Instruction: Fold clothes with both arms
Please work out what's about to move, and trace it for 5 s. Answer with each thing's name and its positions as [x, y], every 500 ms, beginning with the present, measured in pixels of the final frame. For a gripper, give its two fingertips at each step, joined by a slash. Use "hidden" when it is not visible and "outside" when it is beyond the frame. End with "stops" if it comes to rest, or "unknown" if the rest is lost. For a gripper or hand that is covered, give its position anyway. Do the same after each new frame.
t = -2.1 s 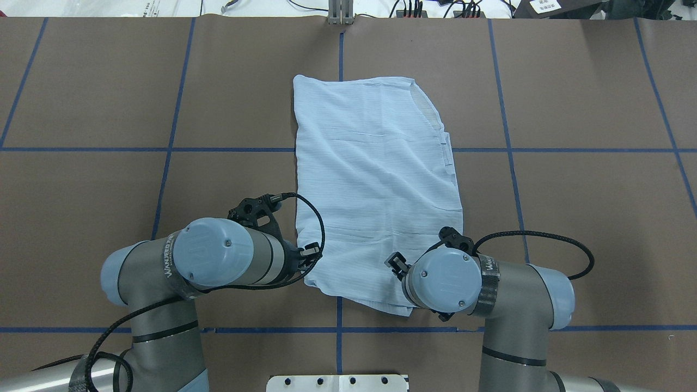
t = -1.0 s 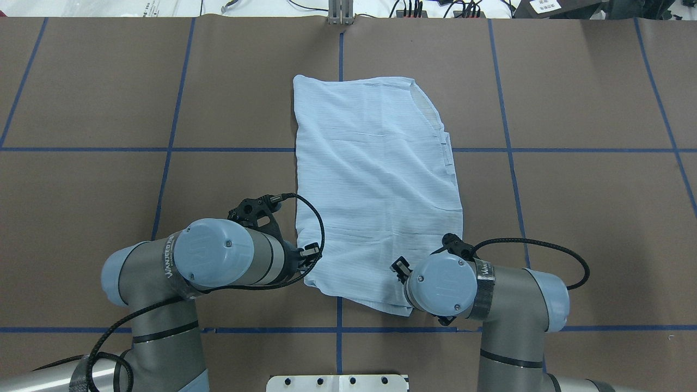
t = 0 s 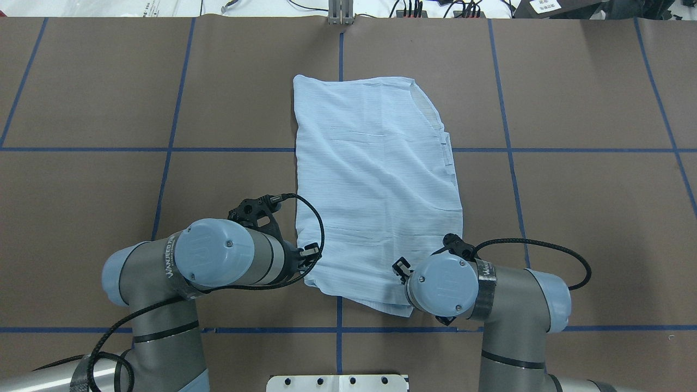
light blue shirt: [376, 192] [375, 194] [374, 195] [374, 197] [368, 207] [357, 231] [348, 246] [347, 224] [347, 212] [347, 206] [346, 204]
robot's left gripper: [304, 265]/[304, 265] [303, 265]/[303, 265] [303, 265]/[304, 265] [307, 265]/[307, 264] [308, 274]/[308, 274] [307, 311]/[307, 311] [292, 327]/[293, 327] [299, 241]/[299, 241] [282, 174]/[282, 174] [293, 157]/[293, 157] [291, 149]/[291, 149]
robot's right gripper: [408, 281]/[429, 304] [409, 285]/[425, 302] [415, 295]/[417, 297] [411, 296]/[412, 296] [403, 295]/[404, 296] [381, 326]/[381, 326] [371, 332]/[372, 333] [382, 257]/[383, 257] [384, 196]/[384, 196] [388, 167]/[388, 167] [379, 163]/[379, 164]

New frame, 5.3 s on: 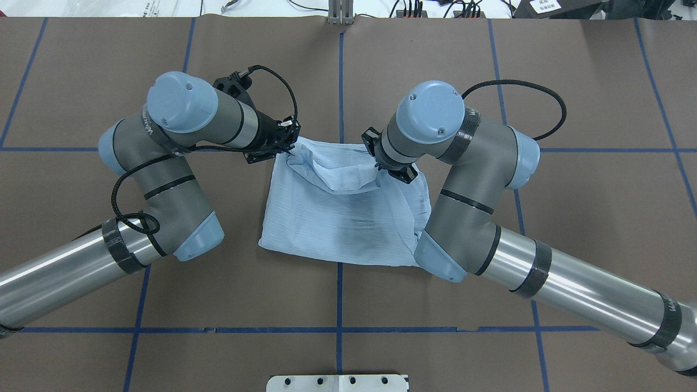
robot's left gripper: [292, 149]/[293, 148] [274, 136]/[288, 126] [240, 126]/[272, 105] [213, 122]/[247, 104] [207, 120]/[241, 102] [205, 118]/[239, 100] [205, 118]/[239, 100] [205, 120]/[238, 101] [202, 122]/[235, 104] [149, 131]/[186, 123] [7, 91]/[49, 99]
robot's right gripper: [380, 165]/[380, 165] [386, 156]/[396, 165] [366, 149]/[399, 174] [337, 192]/[378, 200] [335, 200]/[374, 196] [326, 195]/[364, 192] [319, 178]/[357, 177] [329, 134]/[366, 134] [333, 112]/[370, 112] [426, 105]/[464, 102] [570, 96]/[609, 83]

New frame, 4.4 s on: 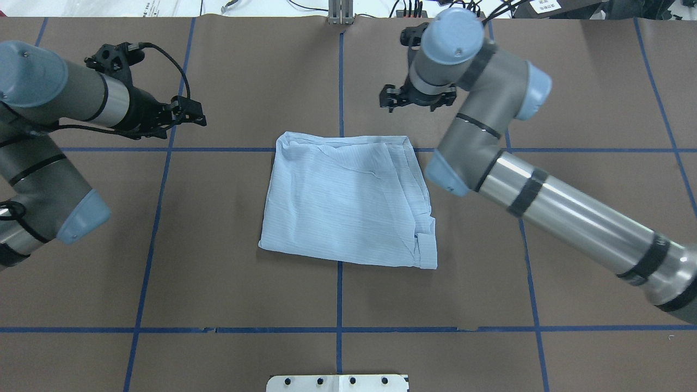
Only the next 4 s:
robot's left gripper: [167, 132]/[203, 121] [52, 105]/[93, 109] outside outside outside outside outside stops
robot's right gripper: [392, 108]/[430, 107] [537, 94]/[576, 82] [661, 109]/outside outside outside outside outside outside outside

